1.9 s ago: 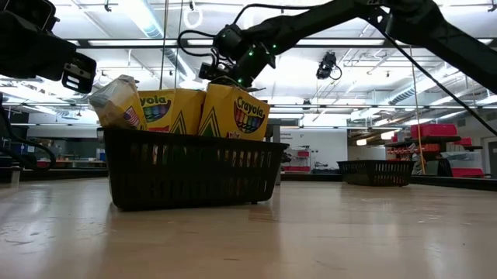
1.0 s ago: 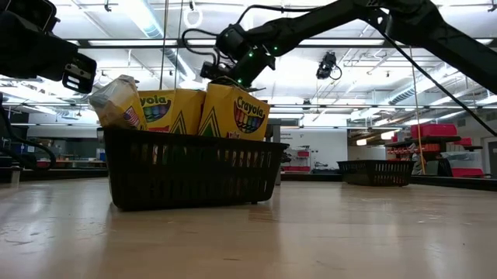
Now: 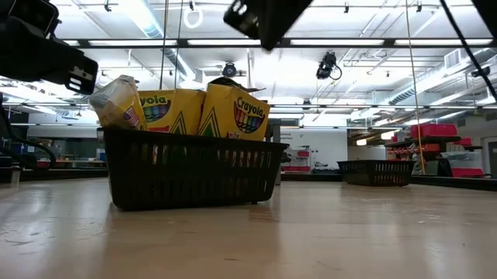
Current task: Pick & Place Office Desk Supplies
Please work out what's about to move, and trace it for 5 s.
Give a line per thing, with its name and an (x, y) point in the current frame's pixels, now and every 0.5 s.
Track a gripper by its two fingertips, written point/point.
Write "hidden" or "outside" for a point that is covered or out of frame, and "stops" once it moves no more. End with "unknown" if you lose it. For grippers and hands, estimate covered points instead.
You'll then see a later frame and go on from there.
black slotted basket with supplies: (193, 167) (190, 168) (184, 168) (178, 169) (173, 169) (174, 169) (173, 169) (173, 169) (174, 169) (181, 163) (201, 145)
yellow Crayola box: (166, 130) (164, 131) (153, 131) (139, 130) (127, 130) (127, 130) (128, 130) (128, 130) (128, 130) (138, 125) (166, 110)
yellow Crayola box: (231, 130) (228, 131) (221, 132) (214, 134) (208, 135) (208, 135) (204, 136) (202, 136) (203, 136) (208, 130) (222, 113)
yellow and clear plastic packet: (122, 115) (124, 116) (140, 119) (161, 122) (180, 126) (184, 132) (209, 139) (217, 141) (217, 141) (225, 135) (247, 118)
robot's left gripper: (80, 61)/(79, 60) (83, 58)/(82, 58) (86, 58)/(85, 58) (89, 60)/(88, 59) stops
robot's right gripper: (269, 53)/(269, 53) (261, 142)/(261, 142) (253, 163)/(253, 163) (266, 118)/(266, 118) (143, 21)/(143, 21) (165, 109)/(165, 109) (196, 131)/(196, 131) (184, 102)/(185, 104) (149, 112)/(159, 118) (164, 162)/(170, 158) (206, 167)/(206, 166)

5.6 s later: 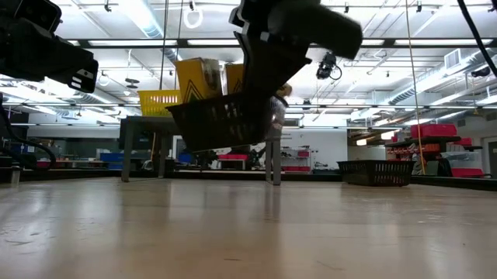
black slotted basket with supplies: (227, 122) (224, 86) (222, 86) (219, 96) (217, 103) stops
yellow Crayola box: (201, 90) (203, 58) (205, 63) (206, 77) (207, 86) (207, 87) (206, 87) (209, 89) stops
yellow Crayola box: (240, 92) (235, 64) (231, 69) (228, 82) (225, 91) (224, 93) (223, 93) (227, 95) stops
yellow and clear plastic packet: (275, 96) (265, 67) (256, 72) (248, 84) (242, 94) (240, 98) stops
robot's right gripper: (247, 110)/(246, 109) (241, 79)/(241, 79) (232, 70)/(231, 70) (228, 88)/(228, 88) (229, 94)/(228, 94) (227, 95)/(227, 95) (227, 95)/(225, 94) (228, 95)/(224, 92) (219, 81)/(215, 77) (194, 62)/(193, 58) (256, 83)/(250, 82)

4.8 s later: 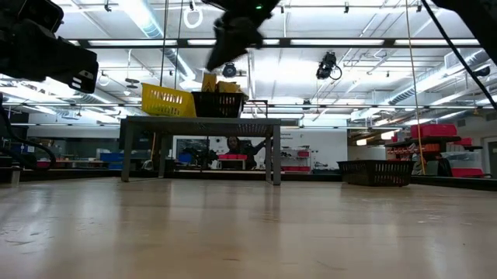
empty black slotted basket: (376, 173) (376, 173) (376, 173) (376, 173) (376, 173) (376, 173) (376, 173) (381, 173) (358, 139) (315, 92) (287, 100)
robot's right gripper: (203, 65)/(201, 62) (312, 90)/(305, 92) (272, 142)/(264, 149) (302, 157)/(303, 156) (361, 147)/(363, 143) (378, 154)/(376, 148) (388, 169)/(380, 163) (387, 181)/(385, 179) (363, 152)/(363, 152) (314, 93)/(314, 93) (284, 100)/(284, 100)

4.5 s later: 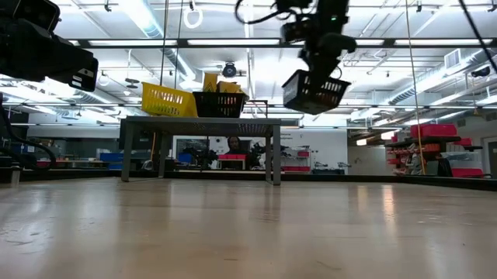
empty black slotted basket: (315, 92) (287, 100) (279, 103) (275, 104) (276, 106) (275, 106) (269, 105) (264, 105) stops
robot's right gripper: (314, 93)/(314, 93) (284, 100)/(284, 100) (275, 105)/(275, 105) (272, 106)/(271, 106) (272, 105)/(270, 105) (259, 102)/(255, 100) (248, 99)/(244, 97) (243, 97)/(239, 94) (246, 98)/(243, 96) (242, 81)/(239, 78) outside/(221, 5)

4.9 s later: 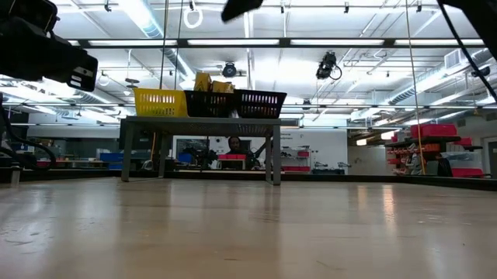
robot's left gripper: (86, 58)/(85, 57) (81, 42)/(80, 41) (82, 37)/(80, 36) (98, 22)/(97, 21) (128, 50)/(127, 50) (136, 63)/(136, 63) (137, 63)/(137, 63) (131, 59)/(130, 59) (141, 72)/(141, 72) (135, 62)/(135, 61) (142, 66)/(141, 66)
robot's right gripper: (223, 22)/(224, 25) outside outside outside/(353, 2) (398, 37)/(380, 50) (413, 39)/(393, 51) (404, 65)/(387, 74) (391, 120)/(384, 127) (417, 37)/(396, 52) (426, 47)/(402, 61) (427, 57)/(403, 70)

